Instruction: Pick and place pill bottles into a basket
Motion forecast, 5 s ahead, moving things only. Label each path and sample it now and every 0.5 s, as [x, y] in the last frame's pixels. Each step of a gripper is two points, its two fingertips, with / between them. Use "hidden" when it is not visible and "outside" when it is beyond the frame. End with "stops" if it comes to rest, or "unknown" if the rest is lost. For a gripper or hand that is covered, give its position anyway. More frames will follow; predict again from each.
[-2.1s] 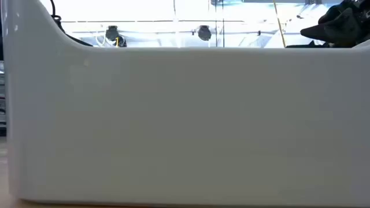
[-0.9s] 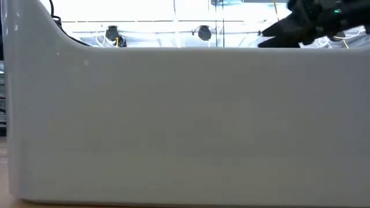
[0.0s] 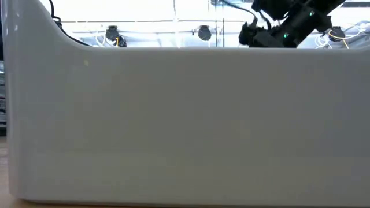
right gripper: [246, 95]/[228, 88] [246, 113]/[228, 106] [246, 121]/[232, 117] [245, 121]/[232, 116] [242, 112]/[229, 107] [227, 67]/[217, 62] outside outside outside outside [210, 21]/[206, 29]

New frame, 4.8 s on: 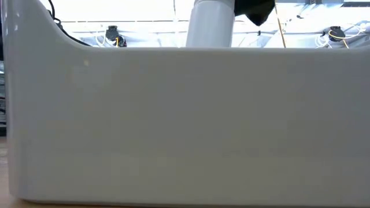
right gripper: [213, 2]/[209, 14] [207, 50]/[202, 53] [205, 87]/[199, 85] [208, 97]/[202, 93] [216, 105]/[201, 92] [219, 84]/[201, 75] [249, 35]/[253, 20] outside outside outside outside

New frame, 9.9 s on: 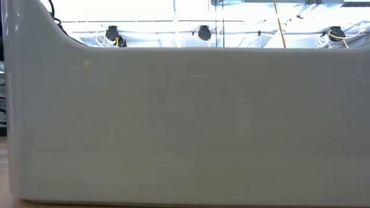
white pill bottle: hidden hidden hidden [281, 8] hidden hidden hidden hidden [304, 95] stops
right gripper: outside outside outside outside outside outside [320, 93]/[287, 90] [317, 94]/[284, 90] [325, 94]/[278, 89] outside outside

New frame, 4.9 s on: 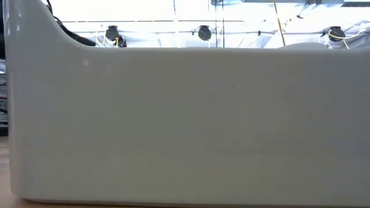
left gripper: [87, 47]/[96, 44] [90, 53]/[102, 47] [92, 58]/[109, 49] [96, 83]/[118, 76] [101, 104]/[127, 99] [107, 113]/[133, 106] [110, 113]/[136, 107] [112, 120]/[136, 115] [114, 128]/[136, 124] [116, 127]/[136, 123] [121, 114]/[140, 109]

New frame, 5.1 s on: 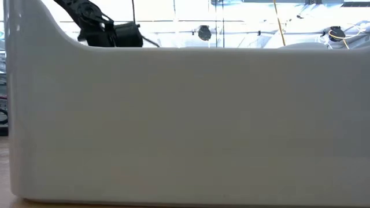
white pill bottle: hidden hidden hidden hidden hidden hidden hidden hidden [169, 6] [167, 15] [161, 16]
left gripper: [121, 108]/[141, 104] [112, 76]/[133, 73] outside outside outside outside outside outside outside [155, 15]/[158, 32] [150, 15]/[151, 32]

